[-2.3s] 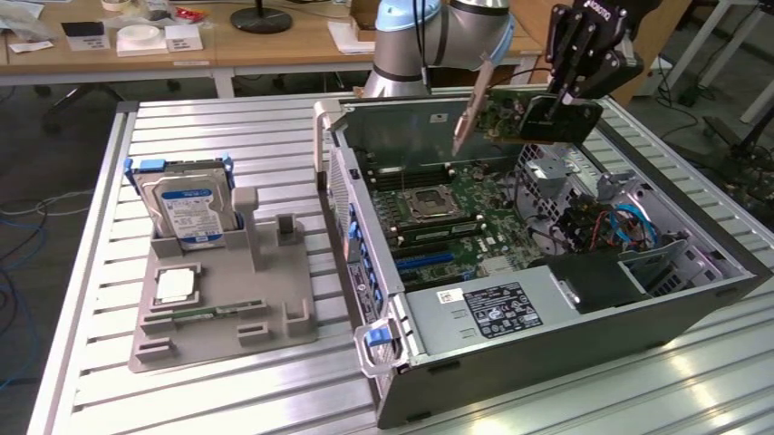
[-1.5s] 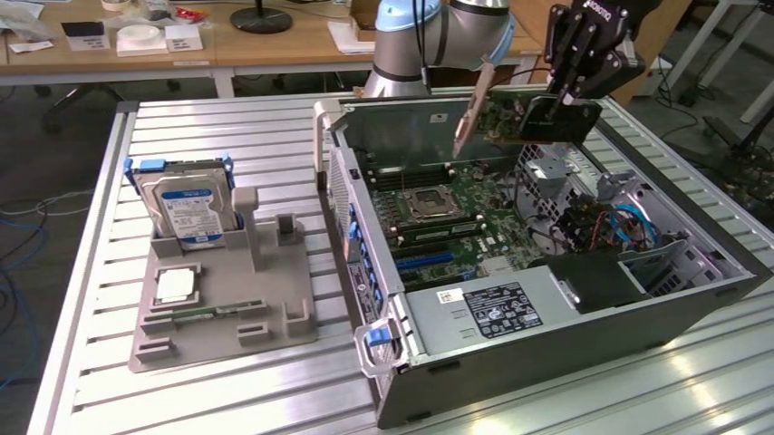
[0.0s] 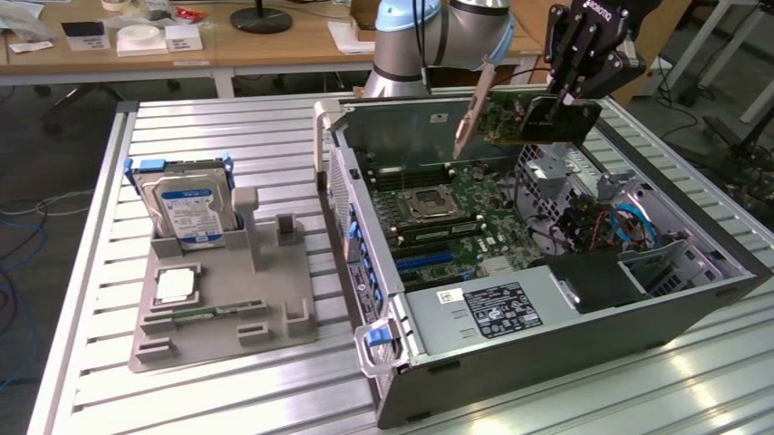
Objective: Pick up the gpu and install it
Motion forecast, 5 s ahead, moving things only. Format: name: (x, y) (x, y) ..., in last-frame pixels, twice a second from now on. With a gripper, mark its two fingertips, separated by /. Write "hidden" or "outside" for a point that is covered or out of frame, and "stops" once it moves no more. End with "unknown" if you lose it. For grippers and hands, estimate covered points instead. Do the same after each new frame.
green graphics card with black heatsink: (530, 116) (531, 117) (533, 120) (533, 122) (532, 124) (529, 126) (528, 128) (526, 129) (524, 131) (520, 134) (514, 137)
gripper: (547, 109)/(554, 118) (549, 110)/(555, 119) (552, 111)/(559, 120) (550, 113)/(557, 121) (547, 116)/(554, 125) (547, 117)/(554, 125) (546, 117)/(553, 126) (542, 121)/(549, 130) (541, 122)/(548, 131) (538, 125)/(545, 133) (531, 128)/(538, 137)

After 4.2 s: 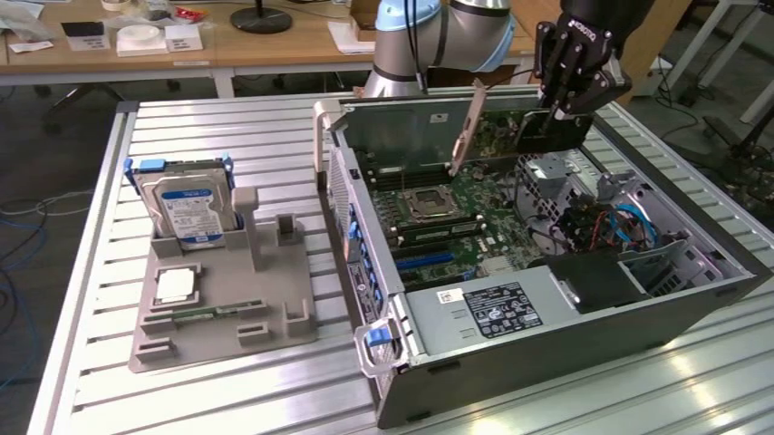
green graphics card with black heatsink: (524, 132) (518, 135) (512, 138) (508, 141) (504, 145) (502, 148) (501, 150) (500, 153) (498, 156) (496, 160) (494, 165)
gripper: (540, 123)/(547, 131) (535, 126)/(542, 135) (528, 130)/(535, 138) (526, 131)/(533, 140) (522, 137)/(528, 146) (519, 140)/(526, 149) (519, 140)/(525, 149) (516, 145)/(523, 154) (516, 146)/(522, 155) (513, 151)/(519, 160) (510, 157)/(516, 166)

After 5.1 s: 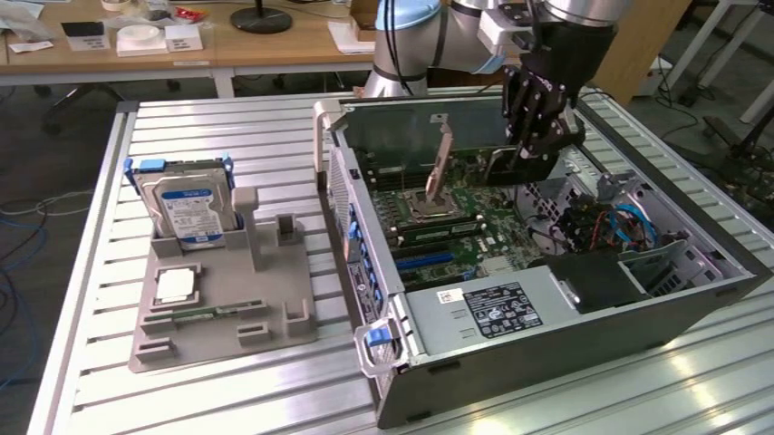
green graphics card with black heatsink: (493, 166) (492, 170) (490, 173) (487, 175) (486, 177) (484, 181) (483, 182) (482, 184) (480, 186) stops
gripper: (510, 158)/(516, 167) (507, 163)/(513, 172) (505, 167)/(511, 176) (504, 168)/(510, 177) (502, 171)/(508, 180) (501, 174)/(506, 183) (501, 175)/(506, 184) (499, 177)/(505, 186) stops

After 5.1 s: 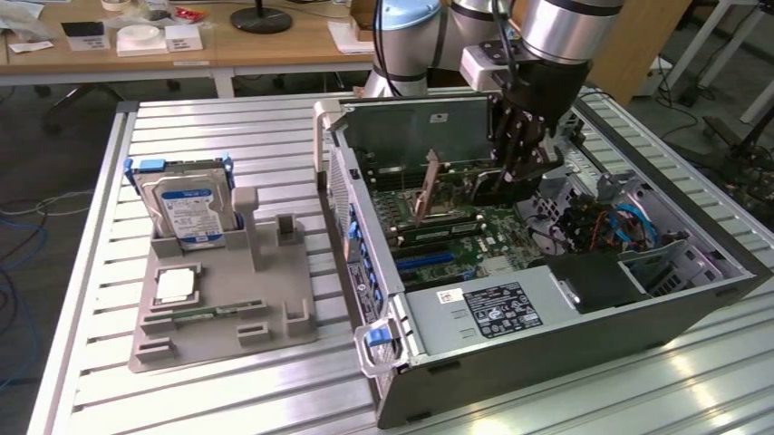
green graphics card with black heatsink: (478, 188) (475, 194) (474, 198) (473, 201) (470, 204) (470, 207) (468, 209) stops
gripper: (495, 180)/(501, 189) (492, 184)/(498, 193) (490, 188)/(495, 197) (489, 191)/(495, 200) (487, 195)/(492, 205) (486, 198)/(491, 207) (485, 200)/(490, 210) stops

